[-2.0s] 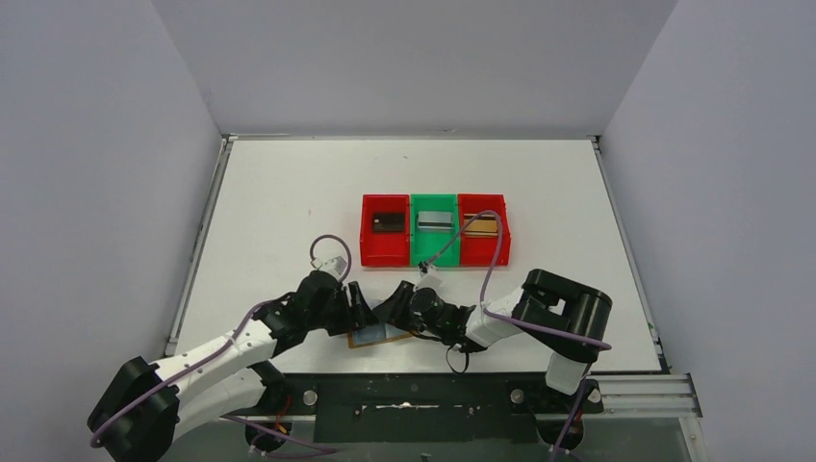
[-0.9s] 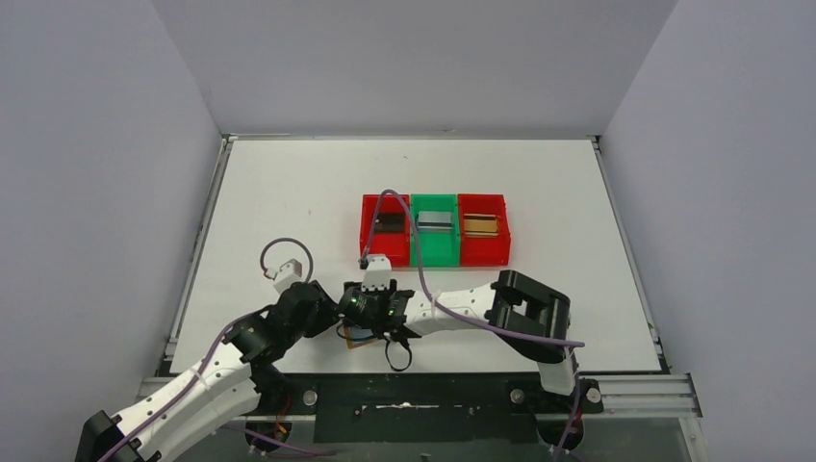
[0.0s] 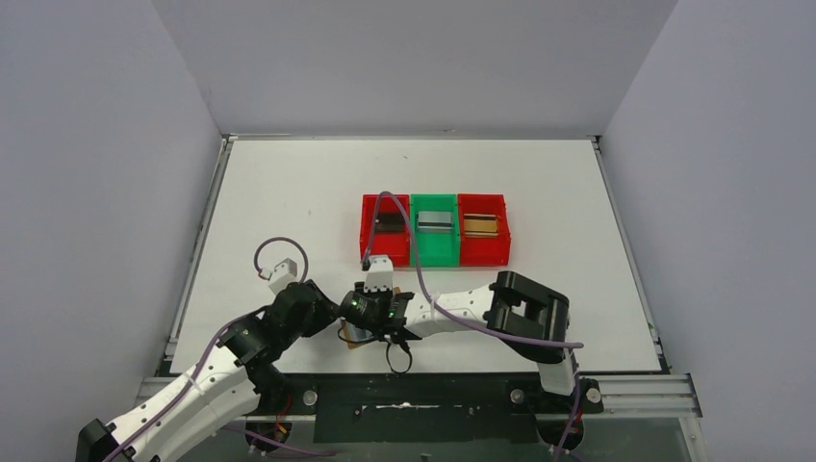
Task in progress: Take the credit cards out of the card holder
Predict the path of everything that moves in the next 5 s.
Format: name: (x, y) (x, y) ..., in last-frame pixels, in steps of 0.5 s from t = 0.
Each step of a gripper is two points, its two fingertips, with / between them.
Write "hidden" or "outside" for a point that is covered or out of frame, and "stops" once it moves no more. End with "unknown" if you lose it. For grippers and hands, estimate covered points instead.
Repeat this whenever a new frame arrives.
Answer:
robot's left gripper: (329, 314)/(338, 308) (354, 310)/(365, 306) (370, 314)/(381, 310) (366, 322)/(380, 316) (377, 324)/(387, 319) (385, 323)/(394, 320) (395, 315)/(405, 312) (392, 303)/(403, 301) (327, 299)/(345, 289) (314, 308)/(330, 295) (314, 308)/(331, 295)
robot's right gripper: (362, 310)/(370, 310) (372, 308)/(377, 309) (373, 308)/(377, 310) (373, 307)/(377, 310) (371, 305)/(378, 310) (377, 303)/(390, 309) (410, 301)/(423, 307) (420, 301)/(433, 307) (370, 303)/(387, 304) (364, 315)/(380, 313) (366, 317)/(376, 315)

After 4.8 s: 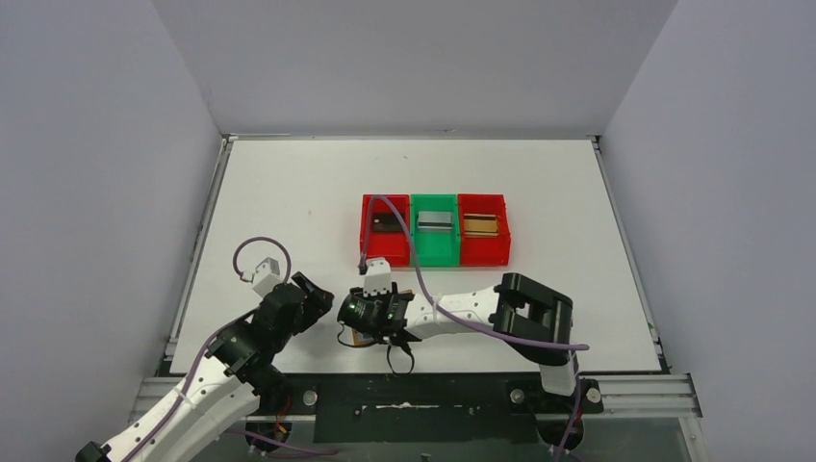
robot's left gripper: (314, 308)/(330, 295) (317, 309)/(333, 296) (326, 311)/(343, 300) (343, 311)/(360, 303) (328, 310)/(345, 299) (316, 310)/(332, 297) (316, 311)/(332, 298) (318, 311)/(334, 298) (320, 312)/(337, 300) (341, 304)/(358, 295) (362, 310)/(376, 304)
robot's right gripper: (362, 317)/(378, 314) (373, 314)/(376, 314) (378, 311)/(378, 311) (381, 310)/(381, 310) (361, 304)/(376, 305) (357, 313)/(377, 311) (360, 312)/(375, 310) (373, 309)/(374, 309) (381, 309)/(381, 309) stops

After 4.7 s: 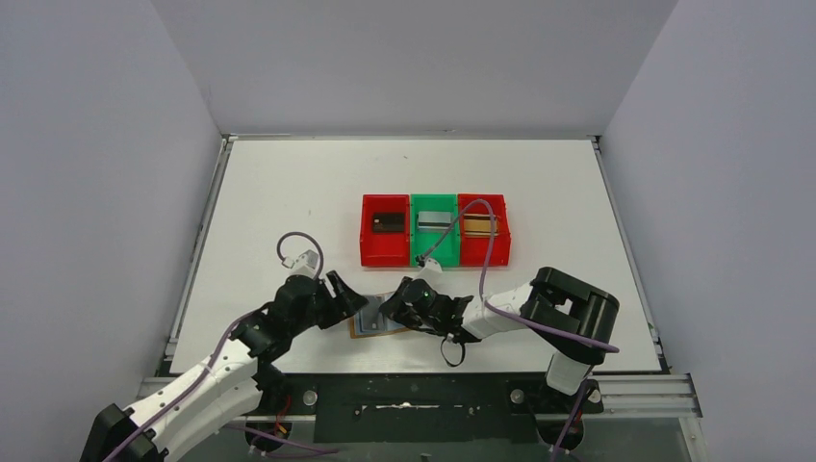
robot's left gripper: (350, 308)/(366, 300) (364, 309)/(378, 303) (359, 315)/(374, 308) (369, 316)/(380, 311) (376, 310)/(387, 306) (385, 313)/(395, 309) (388, 306)/(400, 303) (371, 303)/(385, 299) (351, 301)/(374, 291) (355, 307)/(375, 298) (369, 310)/(385, 305)
robot's right gripper: (381, 309)/(381, 309) (382, 309)/(382, 309) (382, 309)/(382, 309) (382, 309)/(382, 309) (381, 303)/(387, 305) (413, 300)/(422, 303) (423, 302)/(436, 307) (408, 304)/(418, 306) (395, 306)/(402, 307) (402, 310)/(408, 311) (404, 310)/(406, 310)

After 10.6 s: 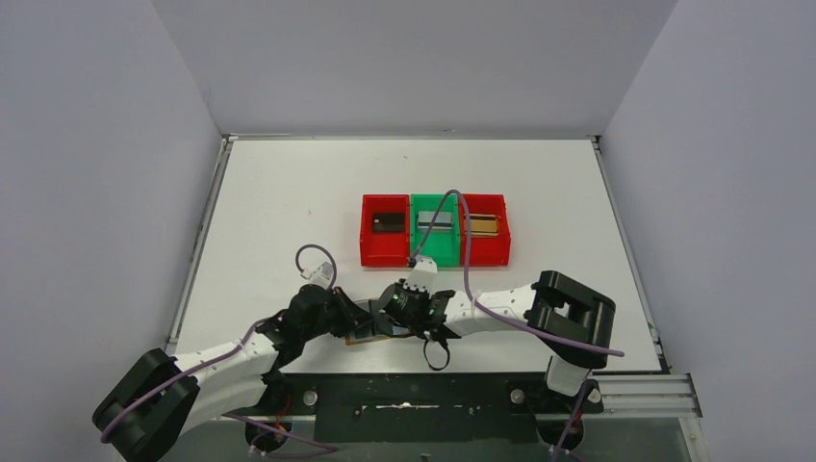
black credit card: (370, 318) (370, 318) (370, 318) (369, 315) (370, 313) (371, 311) (367, 304) (364, 295) (373, 297) stops
robot's left gripper: (374, 317)/(374, 317) (372, 319)/(373, 318) (372, 317)/(372, 317) (363, 314)/(363, 314) (368, 314)/(368, 314) (366, 305)/(366, 305) (359, 304)/(359, 304) (357, 295)/(357, 295) (366, 300)/(366, 300) stops
robot's right gripper: (393, 311)/(393, 311) (393, 311)/(393, 311) (393, 311)/(393, 311) (397, 310)/(398, 310) (387, 306)/(388, 306) (393, 313)/(395, 313) (398, 311)/(406, 311) (392, 303)/(414, 305) (373, 299)/(385, 297) (372, 295)/(376, 295) (380, 297)/(381, 297)

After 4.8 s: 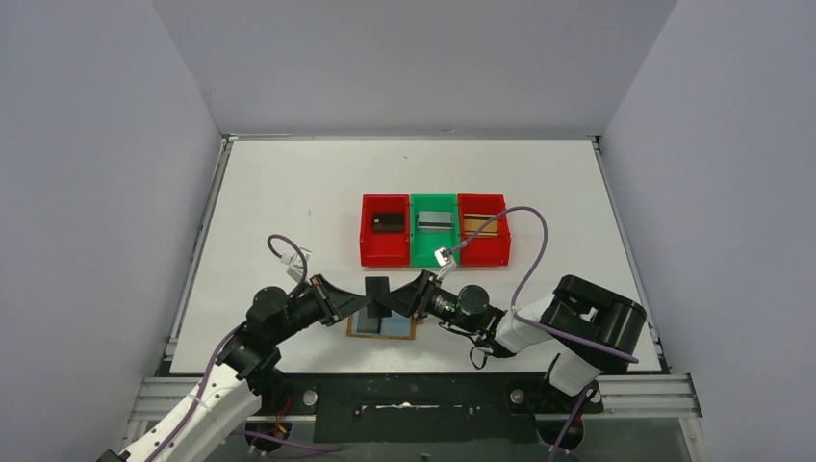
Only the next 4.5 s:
black credit card: (377, 296) (379, 292) (396, 277) (407, 249) hidden hidden hidden hidden hidden hidden
robot's left gripper: (369, 298)/(369, 298) (368, 296)/(370, 295) (327, 271)/(353, 263) (289, 260)/(324, 250) (265, 260)/(298, 244) stops
robot's right gripper: (378, 299)/(381, 299) (383, 292)/(383, 292) (398, 279)/(398, 279) (402, 239)/(402, 239) (383, 234)/(383, 234) (381, 231)/(381, 231) (379, 230)/(379, 230) (385, 219)/(385, 219) (385, 216)/(385, 216) (390, 213)/(390, 212)

